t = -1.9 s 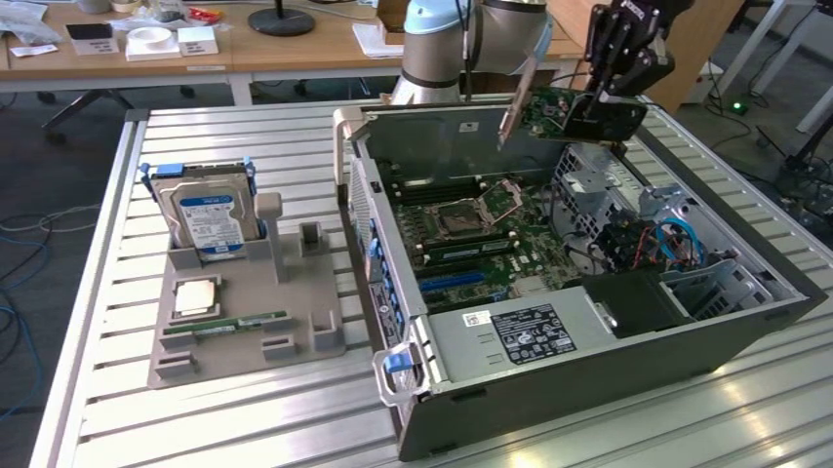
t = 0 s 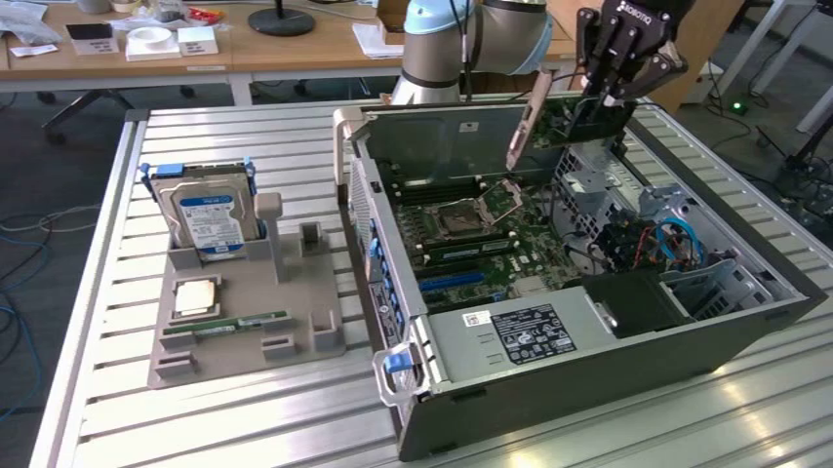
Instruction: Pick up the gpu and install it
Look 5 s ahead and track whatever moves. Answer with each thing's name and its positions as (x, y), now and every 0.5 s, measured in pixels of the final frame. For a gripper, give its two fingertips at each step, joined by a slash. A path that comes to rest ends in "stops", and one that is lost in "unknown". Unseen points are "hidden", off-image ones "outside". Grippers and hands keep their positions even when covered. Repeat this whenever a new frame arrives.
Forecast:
graphics card with black fan: (573, 121) (573, 121) (573, 122) (572, 123) (566, 126) (560, 129) (554, 132) (549, 135) (545, 137) (541, 140) (538, 142)
gripper: (585, 112)/(594, 120) (584, 112)/(594, 120) (584, 113)/(594, 120) (582, 114)/(591, 121) (580, 116)/(588, 124) (576, 120)/(584, 128) (564, 125)/(572, 133) (553, 131)/(560, 139) (548, 132)/(555, 141) stops

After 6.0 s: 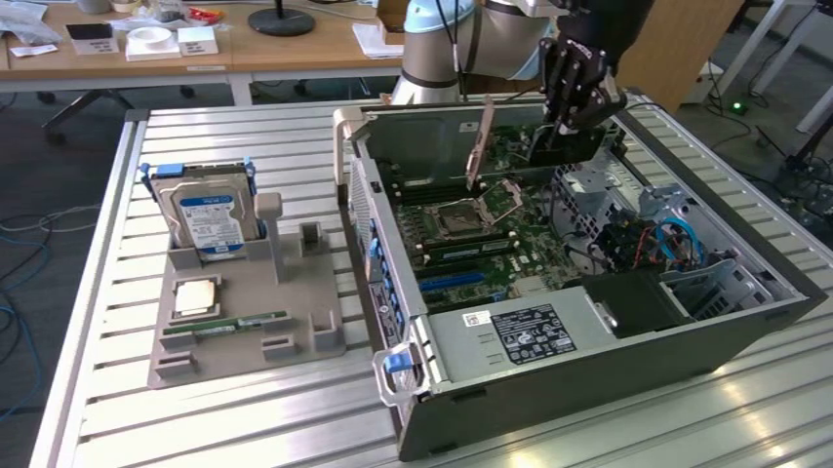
graphics card with black fan: (539, 146) (539, 149) (537, 152) (531, 154) (526, 157) (526, 160) (526, 163) stops
gripper: (547, 138)/(554, 147) (547, 141)/(553, 150) (546, 143)/(552, 152) (542, 146)/(548, 154) (536, 148)/(542, 157) (536, 153)/(541, 163) stops

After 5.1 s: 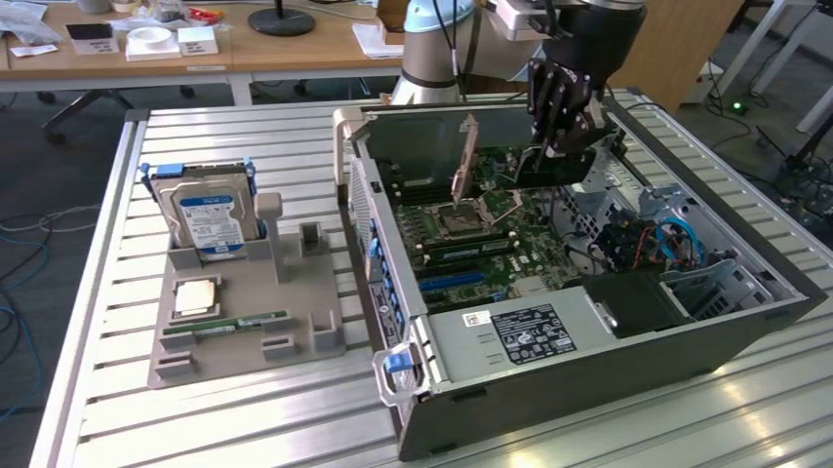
graphics card with black fan: (525, 168) (524, 168) (523, 168) (523, 168) (522, 171) (520, 174) (518, 178) (512, 185) (507, 193) (504, 204) (504, 205)
gripper: (536, 160)/(542, 169) (536, 160)/(541, 169) (536, 160)/(541, 169) (536, 160)/(541, 169) (535, 161)/(541, 171) (532, 168)/(537, 177) (530, 170)/(535, 179) (523, 173)/(528, 182) (516, 190)/(522, 199) stops

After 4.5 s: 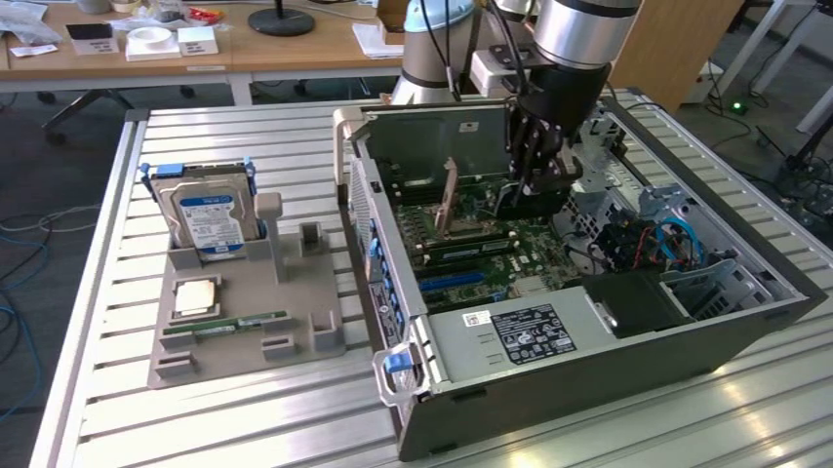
graphics card with black fan: (504, 204) (504, 205) (503, 208) (501, 213) (500, 219) (497, 225) (491, 230) (487, 234) (482, 236) (478, 239) (474, 241)
gripper: (514, 196)/(519, 205) (514, 196)/(519, 205) (512, 200)/(518, 209) (510, 206)/(515, 215) (508, 211)/(513, 220) (507, 217)/(513, 226) (501, 222)/(507, 231) (497, 224)/(502, 234) (490, 229)/(495, 239) (488, 230)/(493, 240) (484, 232)/(489, 242)

